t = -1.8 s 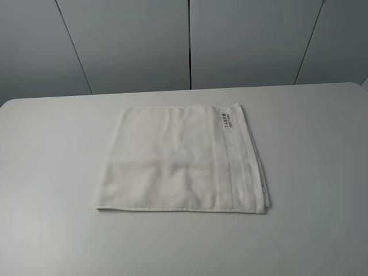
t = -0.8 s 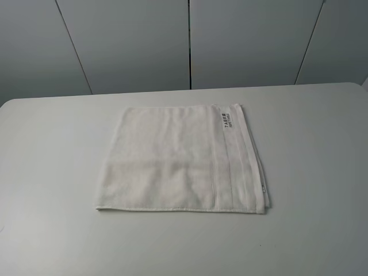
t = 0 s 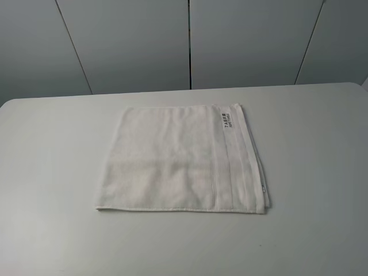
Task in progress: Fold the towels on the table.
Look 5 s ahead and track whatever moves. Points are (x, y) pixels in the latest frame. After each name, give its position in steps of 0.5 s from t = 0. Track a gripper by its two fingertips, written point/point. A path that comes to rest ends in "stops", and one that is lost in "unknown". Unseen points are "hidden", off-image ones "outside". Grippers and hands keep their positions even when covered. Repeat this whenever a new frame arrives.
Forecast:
left gripper: outside outside outside (26, 129)/(25, 128) (60, 150)/(57, 148) (84, 186)/(83, 180) (99, 214)/(100, 203) (106, 220)/(107, 205) stops
right gripper: outside outside (353, 120)/(354, 117) (315, 140)/(315, 137) (277, 173)/(278, 169) (260, 202)/(262, 195) (252, 219)/(254, 209) (252, 219)/(254, 207) (256, 224)/(257, 208) (258, 225)/(257, 206) (259, 227)/(258, 205)

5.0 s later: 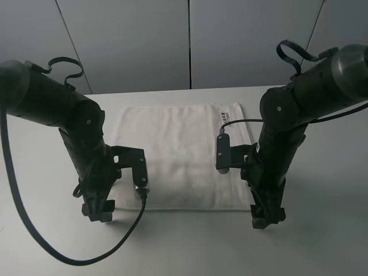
white towel: (182, 160) (182, 161) (182, 161) (182, 162) (182, 161) (182, 160) (182, 162) (183, 166) (184, 169) (183, 161) (185, 157)
left gripper: (106, 221)/(107, 205) (106, 221)/(107, 205) (106, 220)/(107, 205) (106, 220)/(107, 205) (107, 214)/(107, 202) (108, 198)/(109, 195) (107, 197)/(108, 194) (104, 192)/(105, 188) (101, 186)/(102, 182) (106, 173)/(106, 169) (113, 155)/(112, 151)
right gripper: (259, 227)/(258, 205) (257, 220)/(256, 204) (255, 211)/(255, 204) (253, 205)/(253, 202) (253, 205)/(253, 202) (251, 204)/(251, 201) (249, 205)/(249, 202) (254, 211)/(254, 207) (258, 214)/(258, 209) (246, 188)/(247, 183) (247, 172)/(248, 168)

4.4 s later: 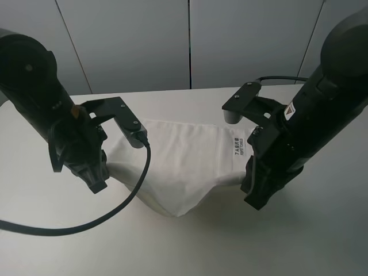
white towel: (182, 162) (185, 157) (187, 153) (187, 149) (186, 146) (182, 147) (187, 148) stops
left gripper: (105, 175)/(105, 171) (112, 157)/(111, 153) (119, 139)/(117, 136) (117, 134)/(115, 130) (113, 128)/(111, 124) (108, 122)/(107, 119) (115, 127)/(116, 121) (105, 127)/(115, 112) (94, 108)/(105, 106) (86, 117)/(113, 120) (90, 133)/(119, 137)
right gripper: (246, 190)/(247, 185) (247, 174)/(248, 170) (248, 159)/(249, 155) (250, 143)/(251, 139) (249, 132)/(251, 128) (242, 135)/(243, 131) (242, 131)/(247, 123) (233, 135)/(254, 120) (227, 133)/(266, 124) (230, 141)/(275, 141) (230, 148)/(276, 149)

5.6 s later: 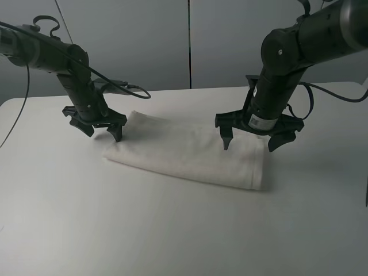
white towel: (187, 151) (186, 151) (184, 151) (184, 150) (183, 150) (183, 150) (183, 150) (182, 149) (176, 147) (170, 145) (158, 140)
left gripper: (91, 136)/(119, 141) (88, 136)/(117, 142) (88, 136)/(116, 142) (86, 136)/(115, 142) (85, 136)/(112, 142) (84, 132)/(112, 139) (87, 129)/(115, 136) (93, 131)/(120, 137) (92, 133)/(119, 139) stops
right gripper: (225, 150)/(271, 151) (224, 160)/(267, 161) (224, 162)/(264, 163) (230, 161)/(250, 161) (233, 160)/(242, 159) (233, 160)/(242, 159) (233, 160)/(242, 159) (229, 157)/(238, 157) (215, 147)/(223, 147) (201, 137)/(208, 137) (179, 119)/(185, 119)

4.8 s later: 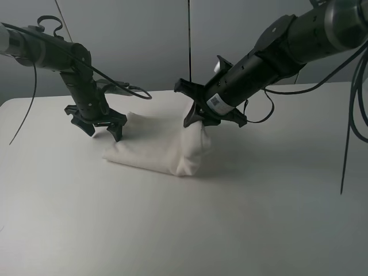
white towel: (162, 142) (154, 137) (152, 133) (149, 132) (148, 132) (148, 134) (149, 140) stops
left gripper: (92, 136)/(118, 141) (92, 136)/(118, 141) (92, 136)/(118, 141) (92, 136)/(118, 141) (87, 131)/(114, 137) (73, 108)/(101, 117) (63, 90)/(92, 99) (54, 75)/(85, 84) (45, 57)/(66, 64) (39, 48)/(38, 47) outside
right gripper: (185, 126)/(191, 127) (171, 110)/(177, 111) (157, 102)/(163, 104) (145, 105)/(151, 106) (141, 106)/(147, 107) (140, 103)/(150, 108) (132, 91)/(158, 111) (130, 84)/(164, 105) (168, 71)/(199, 79) (250, 60)/(267, 56) (326, 111)/(332, 107)

